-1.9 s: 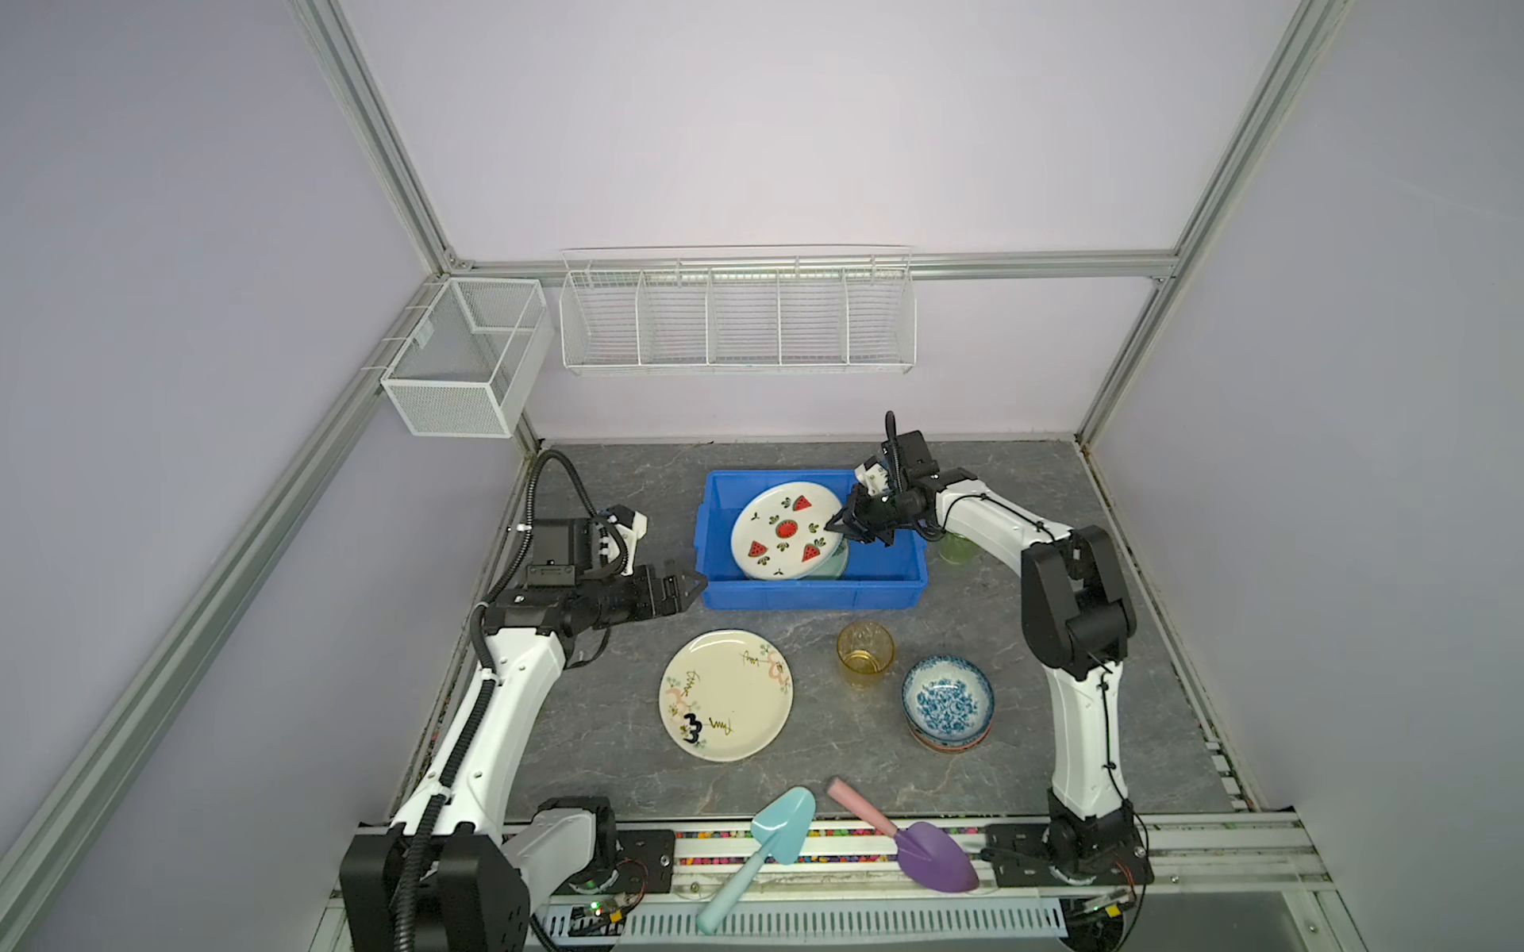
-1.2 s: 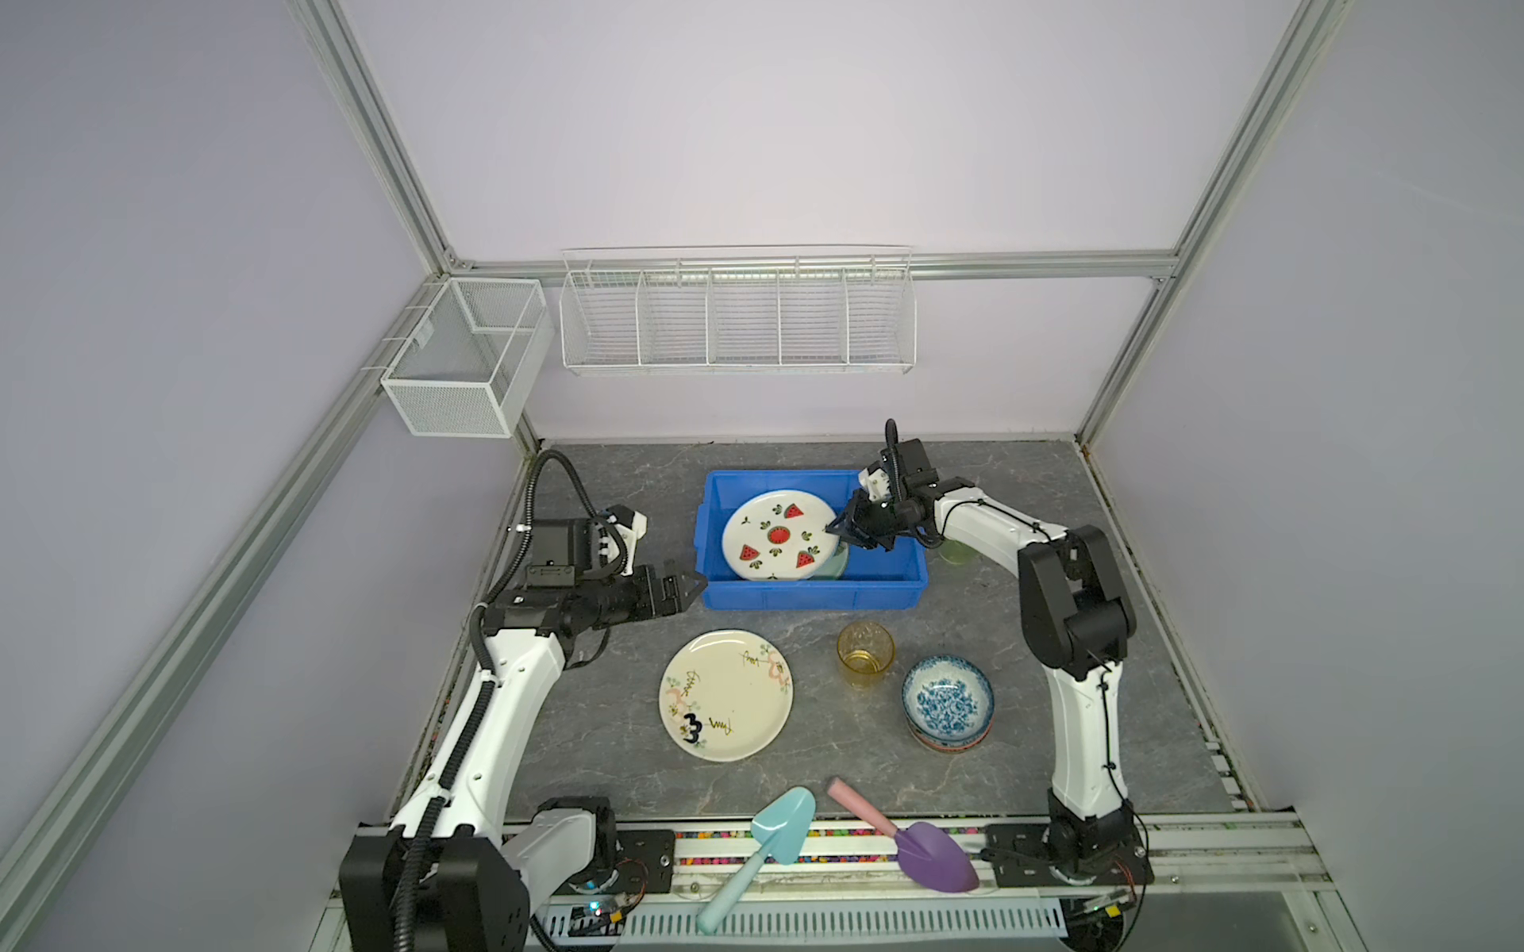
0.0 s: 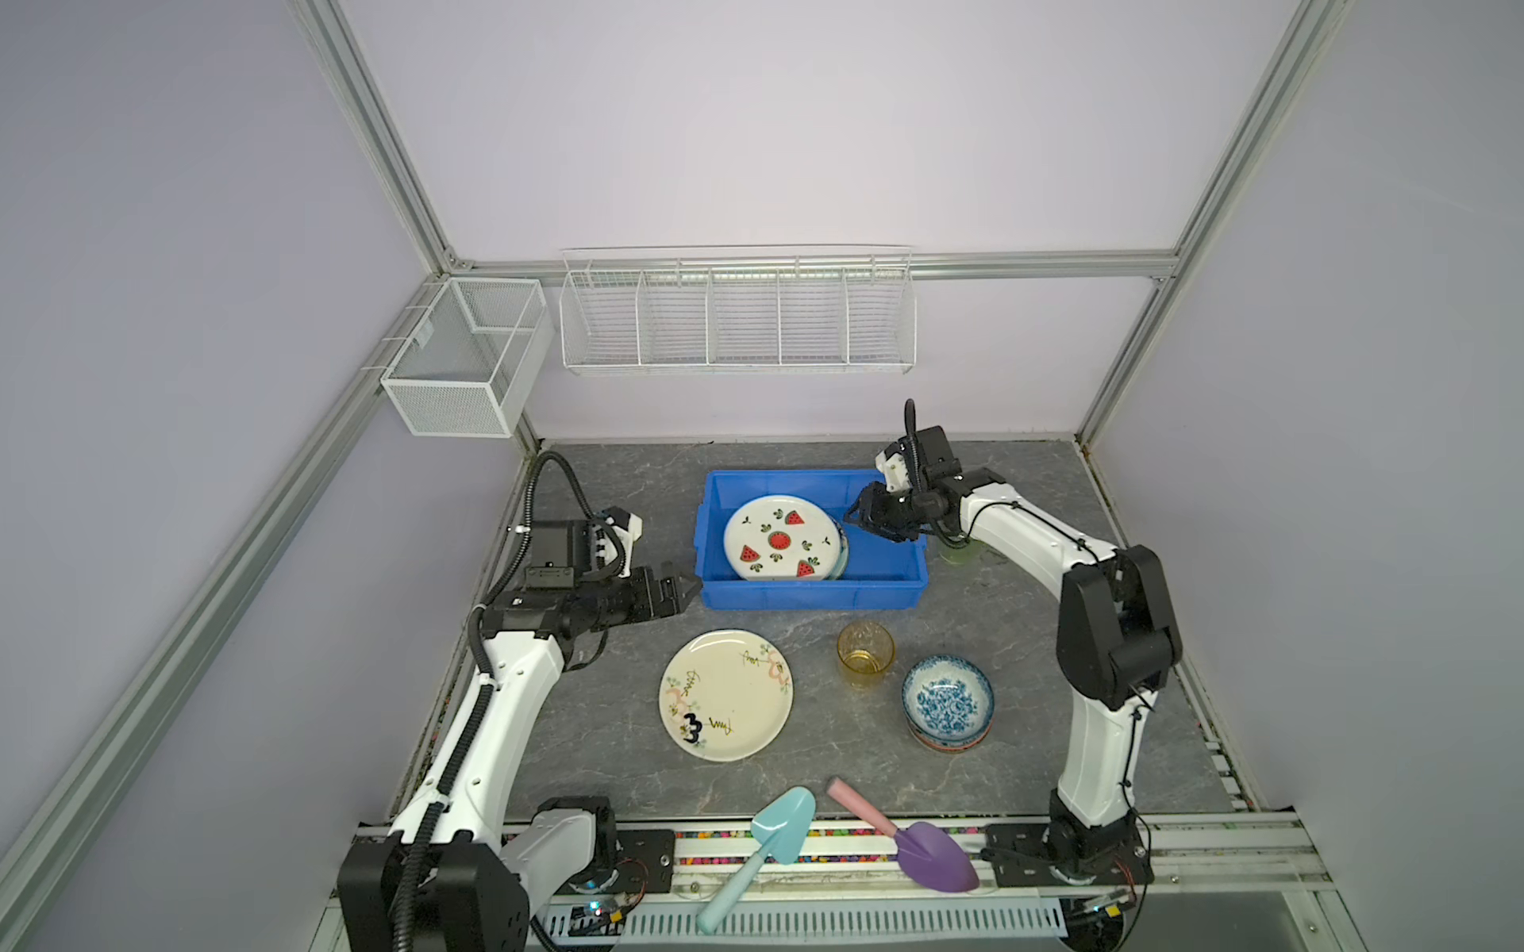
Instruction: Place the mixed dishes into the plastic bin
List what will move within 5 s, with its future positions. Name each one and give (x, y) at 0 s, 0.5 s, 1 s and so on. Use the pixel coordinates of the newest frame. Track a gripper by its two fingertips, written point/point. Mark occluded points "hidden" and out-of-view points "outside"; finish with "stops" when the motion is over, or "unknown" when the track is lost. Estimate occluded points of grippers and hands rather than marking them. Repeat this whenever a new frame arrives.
cream floral plate: (726, 695) (726, 695) (726, 695) (726, 695) (726, 695) (726, 695) (726, 695) (726, 693) (728, 686) (731, 680) (741, 662)
left gripper: (705, 583)/(698, 576) (689, 599)/(674, 580) (688, 652)/(665, 626) (690, 679)/(670, 657) (696, 689)/(677, 667) (707, 686)/(684, 665) (710, 689)/(684, 670) (706, 692)/(689, 679) (702, 697)/(692, 686) (701, 700)/(695, 690) (707, 684)/(704, 673)
right gripper: (848, 512)/(857, 524) (794, 557)/(810, 577) (763, 625)/(781, 645) (746, 659)/(765, 678) (741, 670)/(760, 689) (739, 675)/(758, 694) (738, 674)/(755, 691) (738, 672)/(755, 688) (740, 668)/(756, 685) (743, 647)/(762, 662) (765, 609)/(784, 621)

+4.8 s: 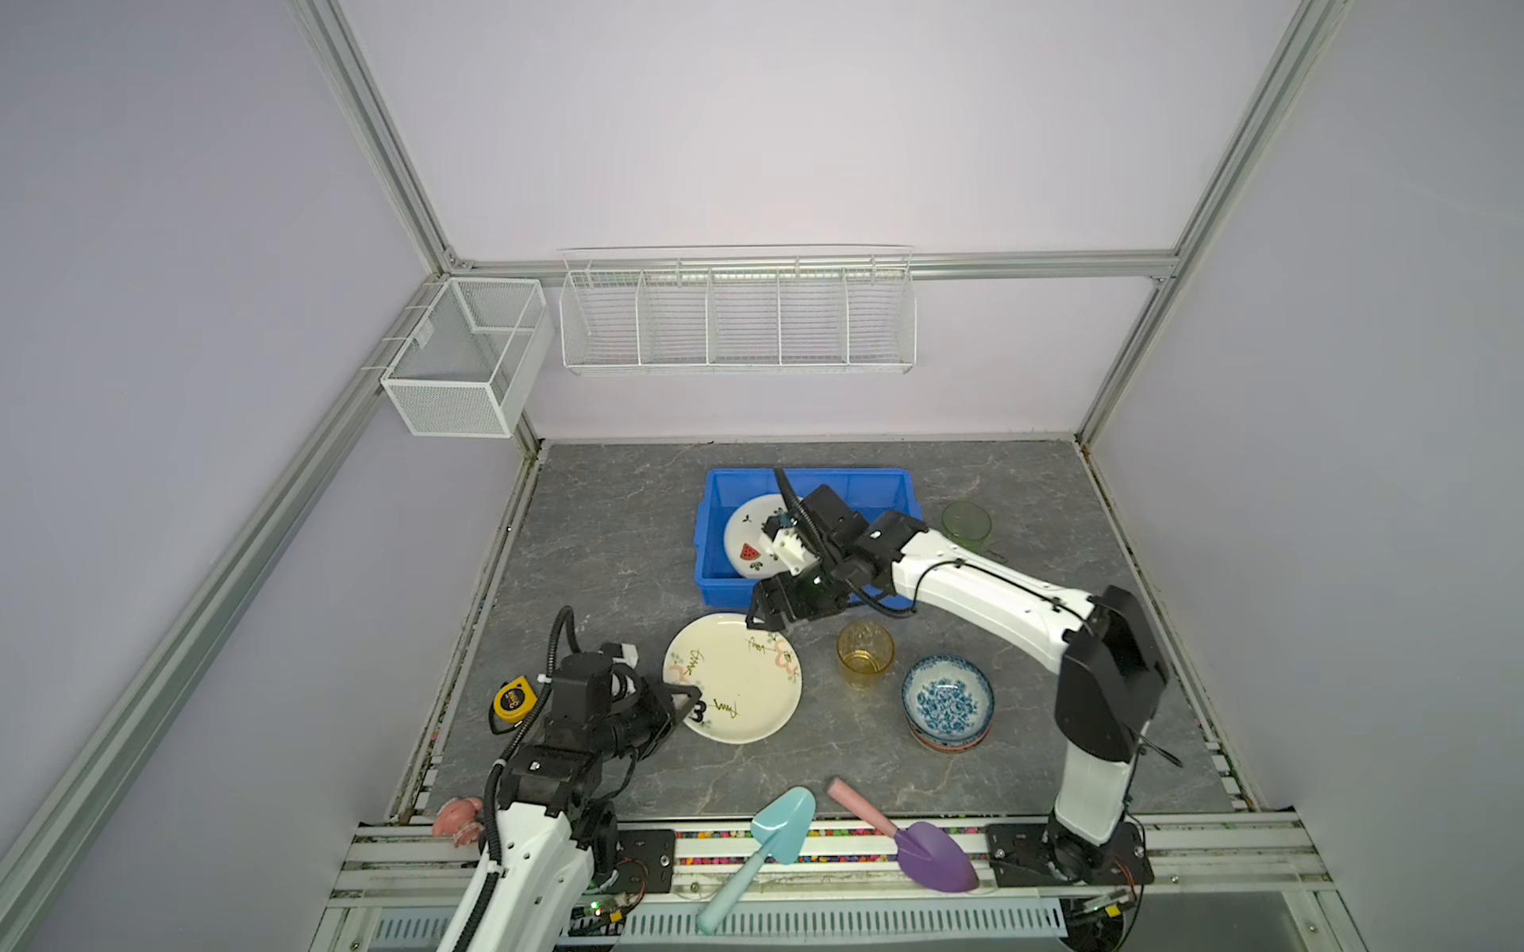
cream floral plate: (734, 678) (752, 639) (768, 607) (775, 607) (781, 596) (783, 590) (786, 578) (786, 582) (789, 558) (793, 521) (783, 516)
left gripper: (702, 700)/(698, 690) (714, 660)/(712, 648) (725, 628)/(725, 614) (730, 623)/(732, 609) (736, 610)/(739, 596) (738, 602)/(741, 590) (741, 593)/(743, 581) (742, 584)/(749, 570) (730, 574)/(732, 561) (710, 564)/(700, 552) (707, 564)/(698, 552)
right gripper: (748, 619)/(769, 631) (790, 594)/(806, 606) (826, 573)/(838, 585) (834, 567)/(845, 579) (834, 558)/(841, 570) (826, 552)/(833, 562) (826, 550)/(833, 559) (829, 556)/(836, 566) (832, 537)/(839, 547) (838, 505)/(843, 514) (822, 503)/(830, 511)

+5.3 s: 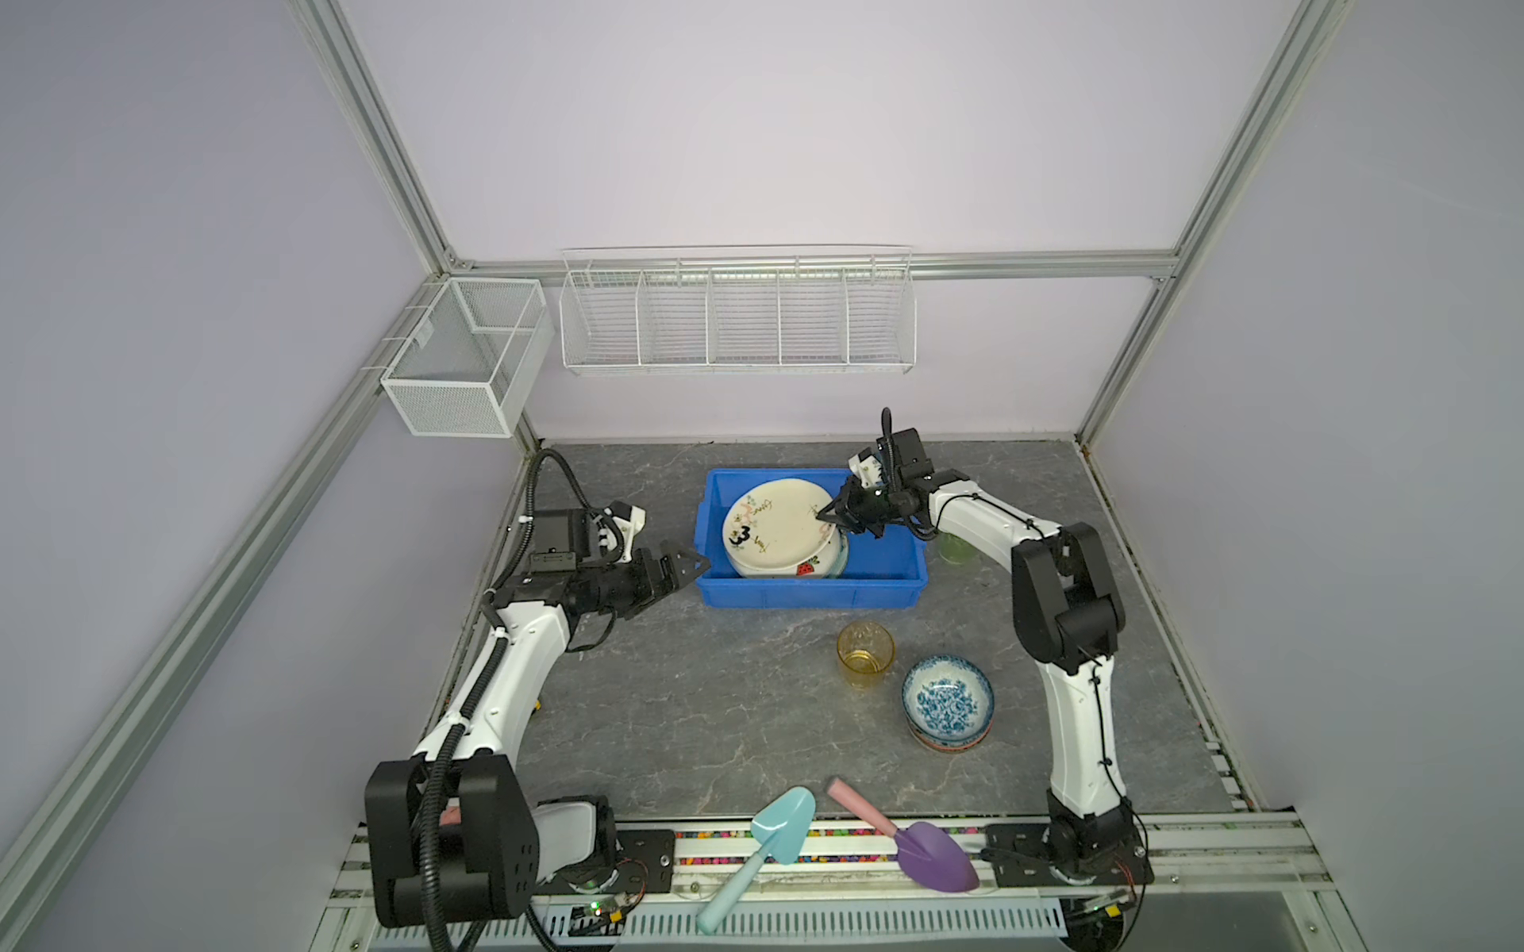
left gripper: (707, 564)/(698, 552) (710, 564)/(700, 552) (712, 564)/(702, 554) (710, 566)/(701, 555) (710, 566)/(700, 555) (710, 566)/(700, 555) (771, 581)/(760, 564) (853, 602)/(836, 583) (869, 605)/(853, 585) stops
right gripper: (817, 512)/(824, 521) (814, 516)/(824, 524) (816, 516)/(826, 526) (830, 507)/(841, 516) (858, 520)/(871, 534) (895, 549)/(909, 571) (941, 609)/(952, 634) (974, 671)/(983, 693) (976, 690)/(986, 709) stops

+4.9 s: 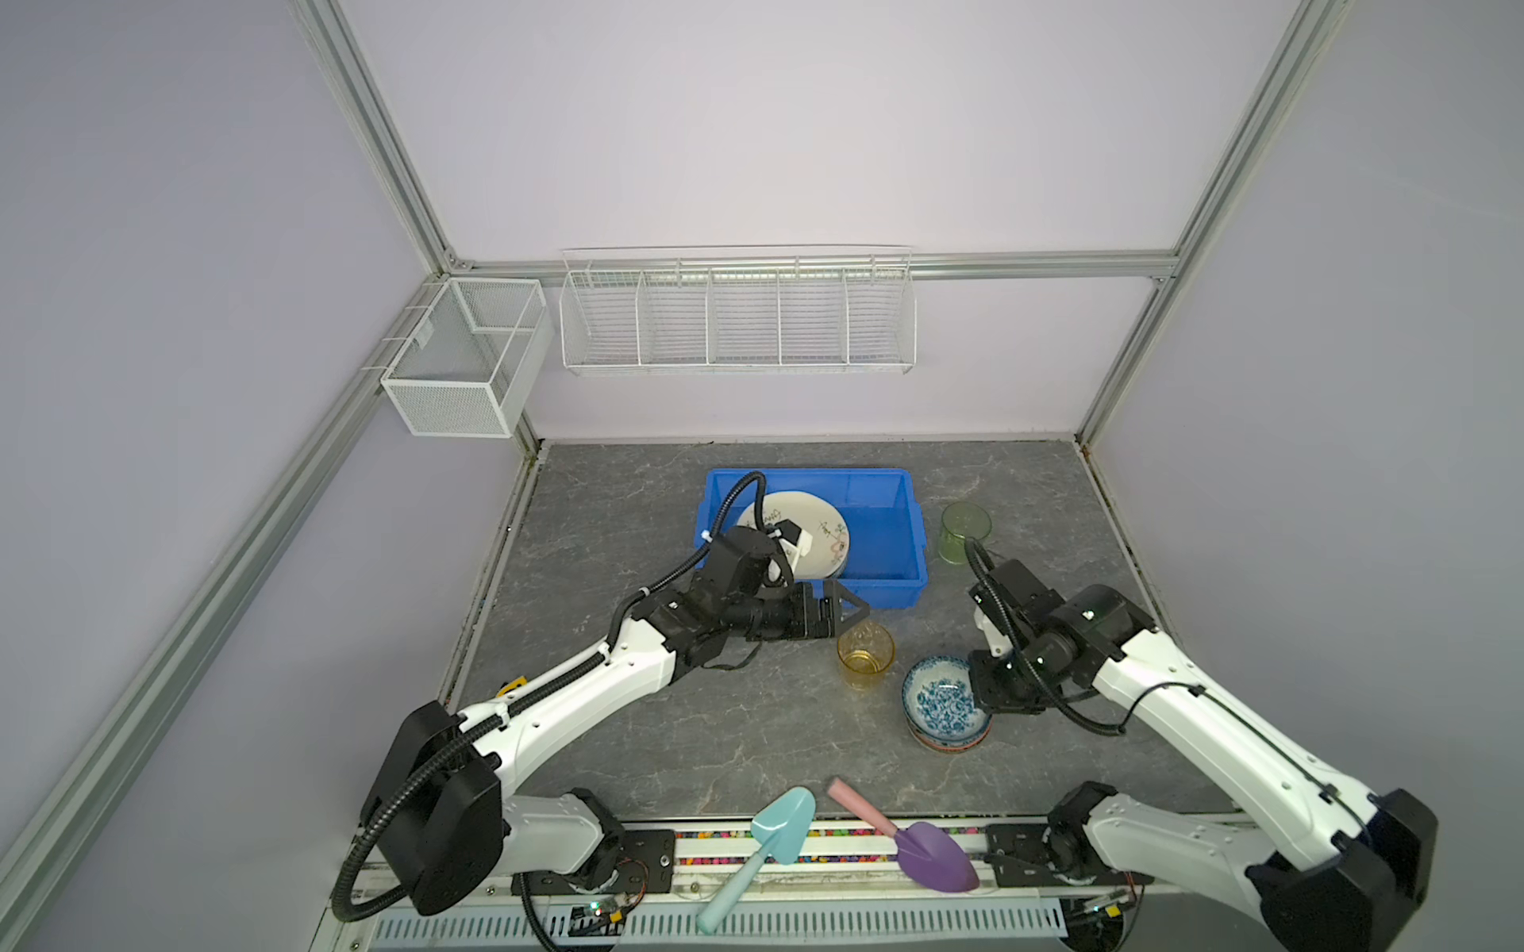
blue and white patterned bowl: (948, 700) (948, 700) (948, 700) (946, 698) (945, 693) (947, 679) (946, 667) (943, 664) (936, 659) (929, 658) (912, 617)
left gripper: (872, 612)/(853, 590) (872, 612)/(853, 590) (872, 612)/(853, 590) (872, 612)/(853, 590) (887, 640)/(870, 614) (914, 663)/(902, 639) (925, 667)/(918, 650) (919, 664)/(917, 652) (907, 659)/(907, 650) (901, 656)/(902, 646) (886, 618)/(889, 608)
right gripper: (969, 688)/(981, 704) (969, 685)/(983, 700) (972, 685)/(986, 697) (972, 683)/(986, 693) (975, 680)/(987, 689) (979, 670)/(991, 679) (981, 660)/(993, 669) (981, 657)/(991, 666) (974, 652)/(983, 662) (959, 641)/(972, 655) (963, 629)/(979, 649)

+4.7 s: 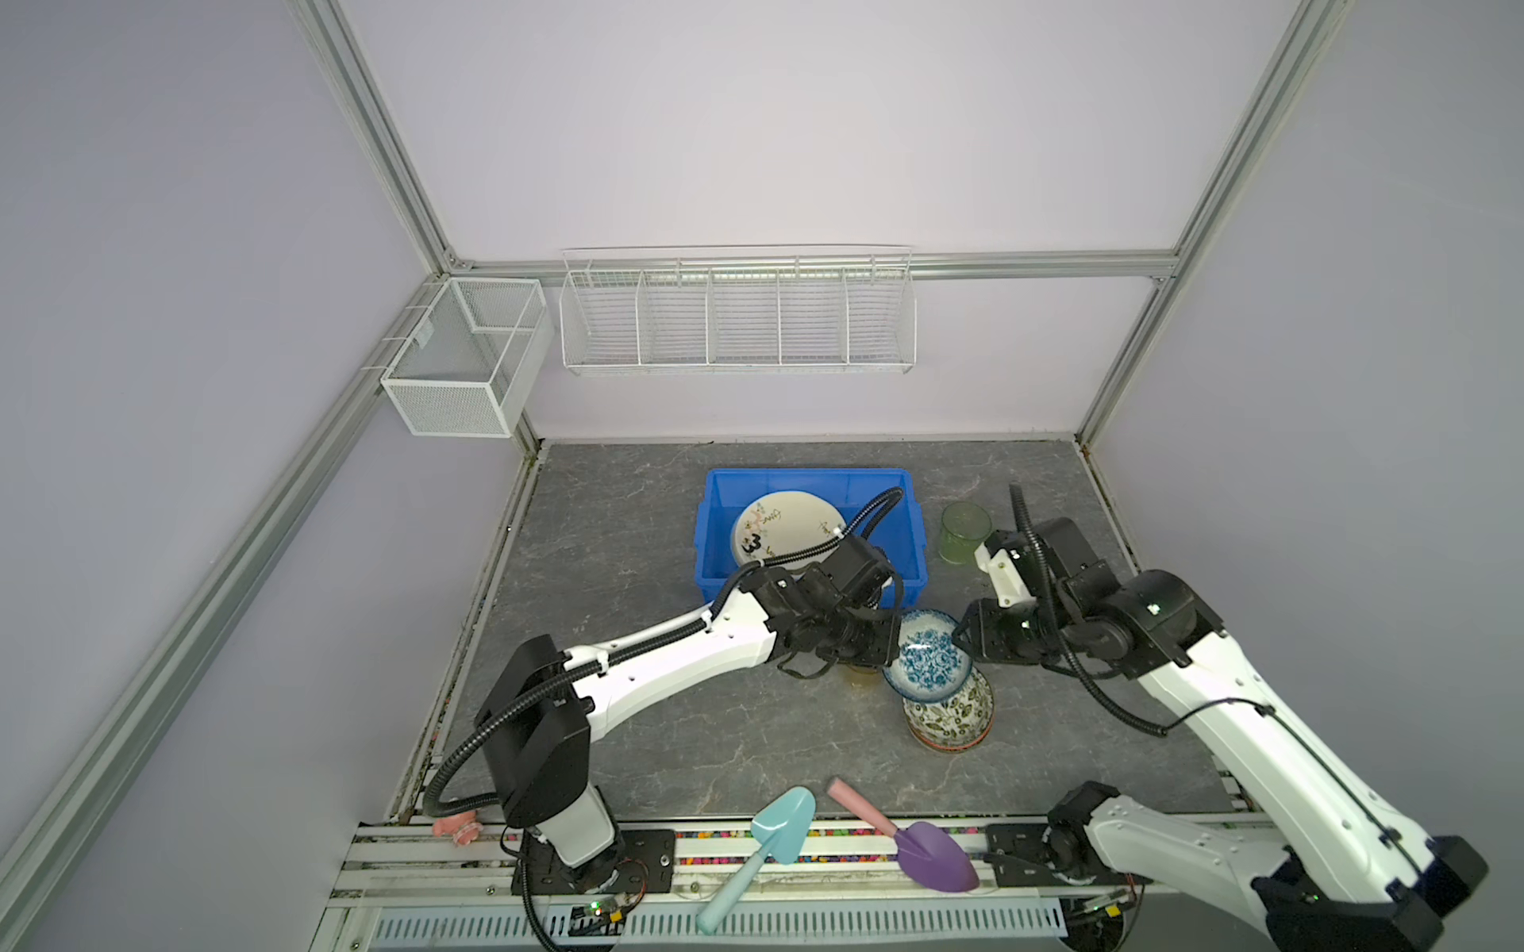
blue and white patterned bowl: (926, 657) (900, 583) (876, 515) (872, 524) (872, 550) (872, 557) stops
left gripper: (898, 654)/(900, 645) (876, 586)/(879, 576) (855, 522)/(860, 512) (853, 528)/(860, 519) (850, 547)/(857, 540) (850, 555)/(857, 547) (855, 552)/(862, 545) (856, 553)/(865, 545) (860, 558)/(869, 547) stops
right gripper: (952, 635)/(967, 652) (972, 623)/(990, 646) (991, 612)/(1012, 640) stops

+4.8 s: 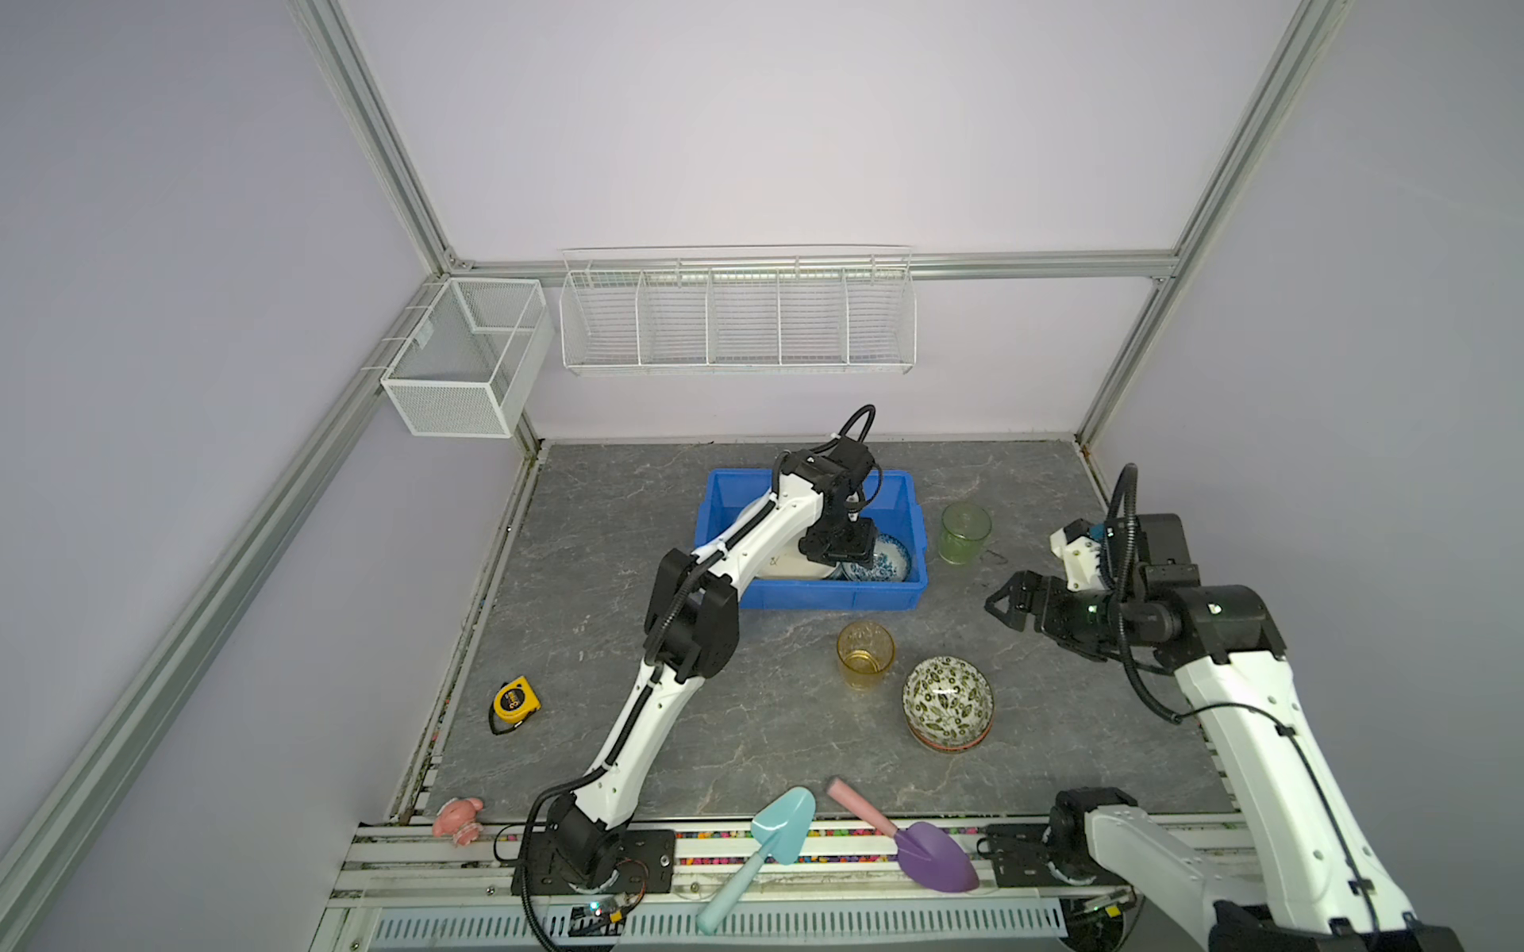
left gripper: (867, 566)/(874, 550) (860, 571)/(864, 554) (854, 576)/(855, 558) stops
right gripper: (986, 605)/(1007, 626) (984, 631)/(1002, 652) (983, 658)/(996, 678) (981, 685)/(991, 704) (973, 682)/(986, 698) stops

